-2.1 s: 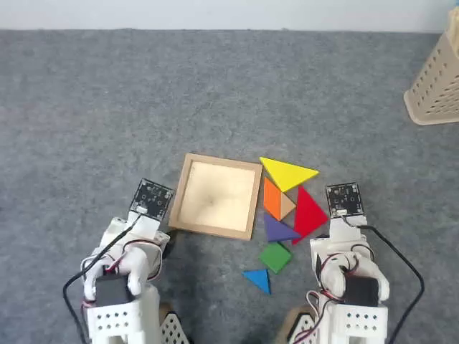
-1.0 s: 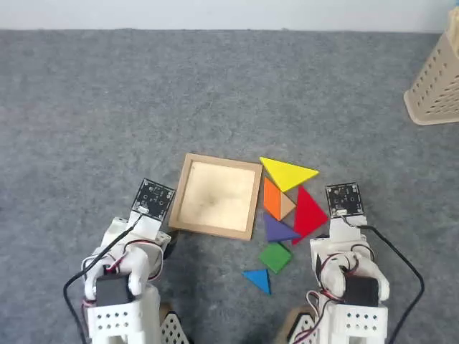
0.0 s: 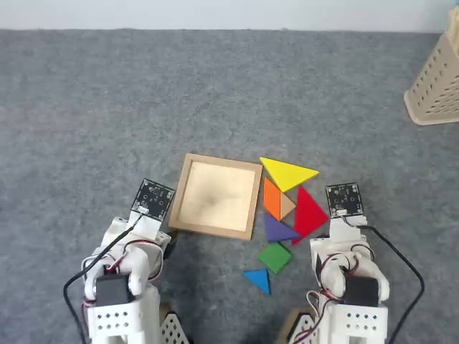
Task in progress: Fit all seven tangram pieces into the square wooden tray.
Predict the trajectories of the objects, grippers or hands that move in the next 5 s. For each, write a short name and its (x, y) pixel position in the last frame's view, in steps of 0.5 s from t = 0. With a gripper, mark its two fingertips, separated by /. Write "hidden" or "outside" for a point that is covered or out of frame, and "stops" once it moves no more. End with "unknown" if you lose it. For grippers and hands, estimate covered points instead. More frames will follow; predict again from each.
large yellow triangle: (288, 173) (288, 173) (288, 173) (288, 173) (288, 173) (288, 173) (300, 176) (313, 178) hidden hidden (322, 178)
right gripper: (336, 238)/(344, 238) (336, 235)/(346, 235) (344, 228)/(356, 225) (307, 189)/(323, 178) (282, 185)/(298, 168) (282, 185)/(298, 168) (295, 177)/(313, 164) (309, 169)/(327, 161) (310, 176)/(329, 166) (310, 182)/(330, 171) (313, 181)/(332, 171)

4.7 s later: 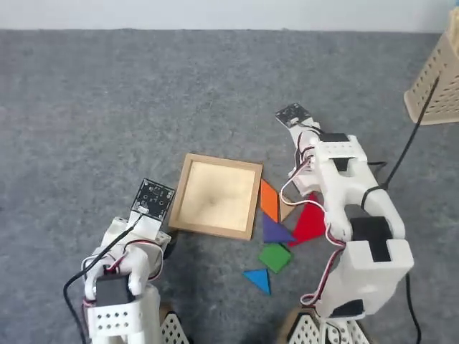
large yellow triangle: hidden (322, 178) (301, 159) (267, 165) (232, 171) hidden (226, 183) (223, 178) stops
right gripper: (311, 183)/(331, 172) (313, 181)/(332, 171) (293, 162)/(311, 153) (261, 171)/(276, 158) (229, 181)/(241, 163) (227, 189)/(238, 172) (234, 191)/(247, 175) (236, 181)/(248, 169) (244, 169)/(256, 161) (254, 174)/(266, 167) (261, 167)/(273, 161)

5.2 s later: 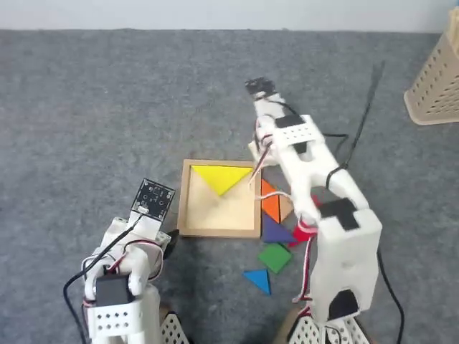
large yellow triangle: (222, 176) (222, 176) (222, 176) (221, 176) (221, 176) (222, 175) (229, 173) (238, 170) (242, 169) stops
square wooden tray: (220, 199) (220, 199) (220, 199) (220, 199) (220, 199) (224, 197) (232, 195) (242, 192) (245, 191) stops
orange parallelogram: (270, 201) (270, 201) (270, 201) (270, 201) (270, 201) (275, 199) (283, 196) (292, 193) (297, 193) (302, 193) (304, 193)
purple triangle: (274, 231) (274, 231) (274, 231) (274, 231) (274, 231) (280, 230) (289, 225) (297, 220) (301, 218) stops
right gripper: (265, 162)/(277, 156) (269, 156)/(281, 150) (255, 178)/(268, 171) (253, 178)/(265, 171) (252, 183)/(264, 175) (257, 175)/(269, 168) (269, 176)/(281, 169) (282, 178)/(295, 172) (289, 182)/(302, 177) (296, 183)/(309, 177) (302, 187)/(315, 181)

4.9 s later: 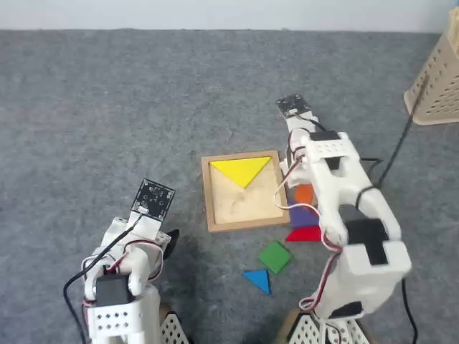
large red triangle: (316, 225) (316, 225) (316, 225) (321, 221) (323, 218) (324, 217) (328, 213) (335, 205) (344, 195) (347, 191) (347, 189)
orange parallelogram: (304, 193) (304, 193) (305, 193) (305, 188) (305, 184) (304, 183) (305, 182) (304, 179) stops
purple triangle: (301, 217) (301, 216) (301, 215) (301, 213) (301, 210) (301, 208) (303, 207) (305, 202) (308, 200) stops
right gripper: (300, 182)/(313, 176) (309, 205)/(323, 198) (318, 228)/(334, 219) (326, 222)/(342, 216) (326, 216)/(344, 212) (334, 208)/(353, 205) (333, 195)/(356, 193) (331, 200)/(355, 197) (336, 194)/(360, 192) (334, 178)/(359, 180) (338, 187)/(362, 187)

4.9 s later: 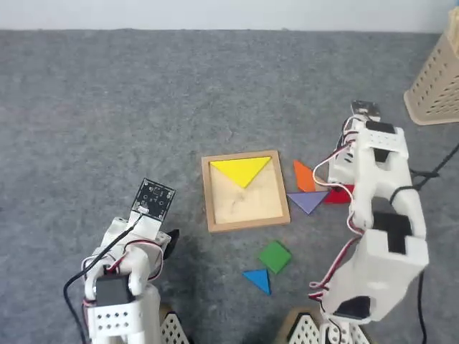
large red triangle: (348, 191) (345, 185) (342, 180) (341, 180) (339, 181) (342, 182) (344, 183) (342, 182) (340, 182) (341, 182) (346, 181)
right gripper: (337, 189)/(361, 189) (339, 179)/(363, 180) (339, 171)/(362, 173) (329, 171)/(355, 173) (321, 172)/(349, 172) (330, 175)/(356, 175) (339, 177)/(363, 177) (334, 175)/(359, 177) (331, 172)/(356, 175) (332, 171)/(355, 173) (337, 173)/(361, 175)

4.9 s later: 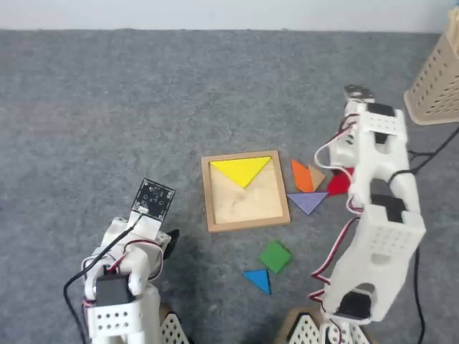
large red triangle: (346, 181) (349, 182) (353, 182) (356, 181) hidden (312, 162) (264, 172) (251, 178) (251, 188) (248, 191) (243, 192)
right gripper: (338, 172)/(361, 174) (336, 178)/(360, 178) (337, 181)/(362, 181) (346, 180)/(369, 181) (340, 175)/(361, 176) (308, 164)/(328, 160) (254, 175)/(272, 166) (242, 182)/(260, 171) (241, 183)/(260, 172) (235, 188)/(254, 176) (229, 194)/(247, 181)

